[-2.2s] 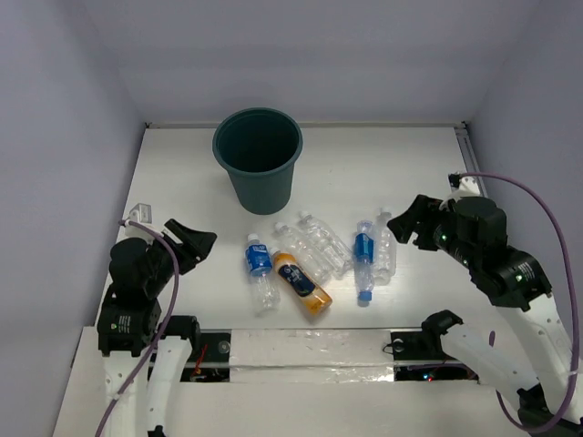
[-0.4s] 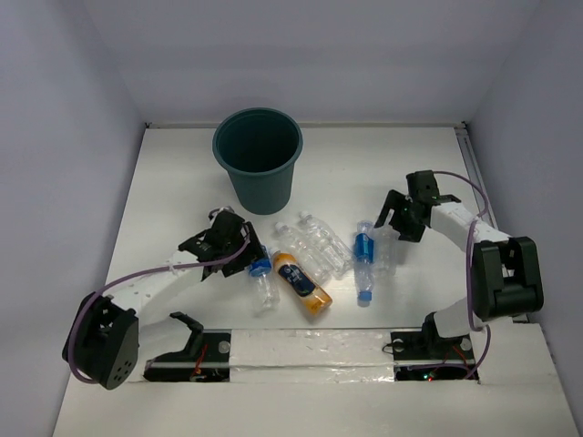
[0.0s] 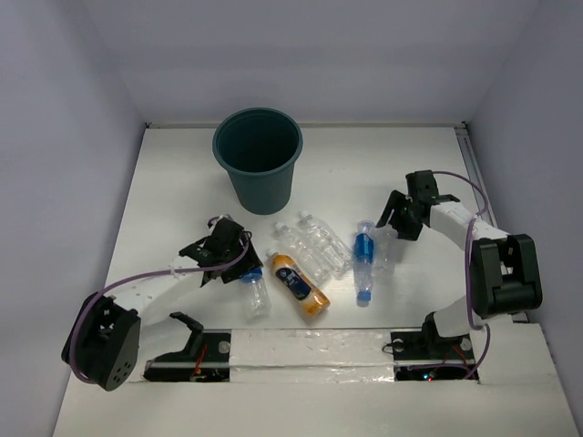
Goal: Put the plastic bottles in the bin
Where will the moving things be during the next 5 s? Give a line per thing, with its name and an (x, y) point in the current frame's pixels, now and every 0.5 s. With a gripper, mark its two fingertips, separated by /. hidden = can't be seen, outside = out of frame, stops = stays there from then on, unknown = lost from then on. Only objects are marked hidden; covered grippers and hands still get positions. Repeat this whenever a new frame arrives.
blue-label bottle with white cap: (253, 280) (245, 227) (237, 111) (253, 135) (267, 169) stops
clear plastic bottle: (385, 244) (391, 232) (393, 215) (355, 160) (295, 112) (262, 114) (244, 155) stops
orange drink bottle: (299, 283) (299, 283) (300, 282) (299, 283) (299, 283) (299, 283) (300, 282) (294, 284) (287, 262) (273, 189) (251, 108)
blue-label bottle with blue cap: (363, 260) (363, 260) (363, 260) (363, 260) (363, 260) (363, 260) (363, 260) (363, 260) (366, 259) (373, 244) (379, 221)
left gripper: (260, 260)/(239, 274) (253, 211)/(231, 223) (245, 91)/(224, 104) (252, 95)/(227, 107) (260, 166)/(239, 181) (288, 270)/(270, 283) (301, 276)/(277, 293) (297, 275)/(277, 291) (294, 252)/(275, 266) (282, 178)/(260, 190) (264, 94)/(240, 103)
right gripper: (377, 227)/(399, 237) (382, 216)/(403, 228) (384, 197)/(405, 210) (349, 143)/(370, 156) (288, 96)/(309, 108) (284, 109)/(303, 124) (343, 177)/(355, 193) (357, 219)/(374, 226) (356, 234)/(377, 237) (364, 218)/(383, 224) (374, 190)/(393, 202)

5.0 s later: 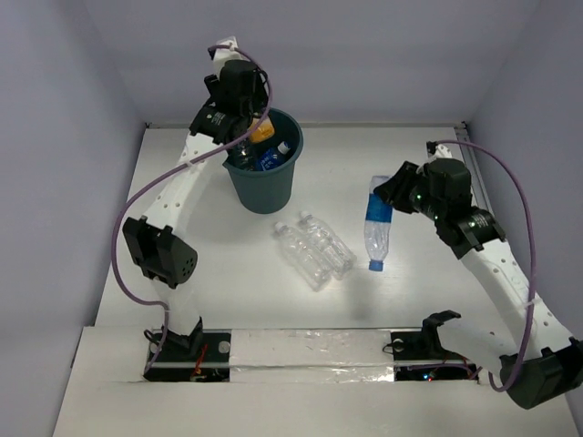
clear plastic bottle: (244, 155) (248, 170) stops
orange drink bottle: (251, 107) (255, 150) (253, 148) (254, 150) stops
blue-label bottle with blue cap: (379, 222) (337, 146) (290, 111) (276, 130) (273, 135) stops
clear plastic bottle: (302, 255) (302, 255) (302, 255) (302, 255) (302, 255) (302, 255) (290, 265) (276, 223) (246, 129) (241, 130) (241, 150)
clear plastic bottle: (327, 243) (328, 242) (328, 242) (328, 242) (328, 242) (328, 242) (328, 242) (331, 243) (342, 233) (326, 178) (305, 127)
left gripper: (264, 94)/(240, 103) (268, 118)/(232, 127) (253, 198)/(238, 214) (285, 258)/(261, 273) (302, 252)/(278, 270) (309, 238)/(286, 258) (296, 245)/(277, 261) (281, 203)/(262, 217) (256, 113)/(234, 124) (248, 108)/(218, 120) (242, 129)/(206, 144)
right gripper: (374, 190)/(394, 203) (337, 111)/(356, 124) (293, 78)/(310, 92) (272, 96)/(294, 108) (320, 122)/(335, 143) (327, 206)/(350, 215) (316, 227)/(339, 226) (313, 234)/(335, 229) (324, 223)/(349, 223) (313, 164)/(336, 171) (295, 110)/(317, 123)

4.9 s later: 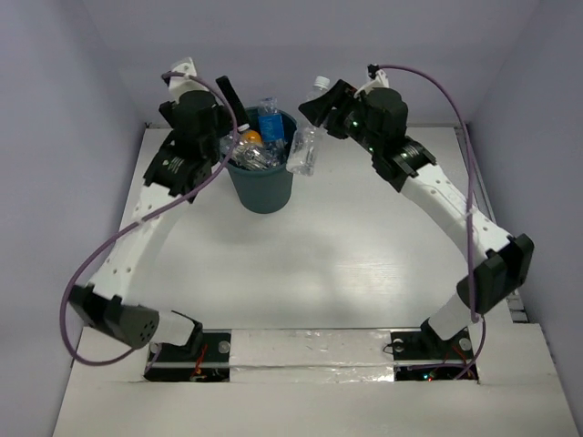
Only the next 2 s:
clear plastic bottle: (309, 127) (289, 127) (282, 133) (284, 138) (286, 139)
left gripper: (246, 121)/(208, 135) (228, 161)/(197, 180) (223, 177)/(195, 197) (218, 181)/(195, 203) (210, 188)/(194, 212)
right gripper: (300, 108)/(322, 122) (278, 118)/(301, 127) (264, 127)/(292, 134) (320, 156)/(344, 173) (399, 189)/(413, 220)

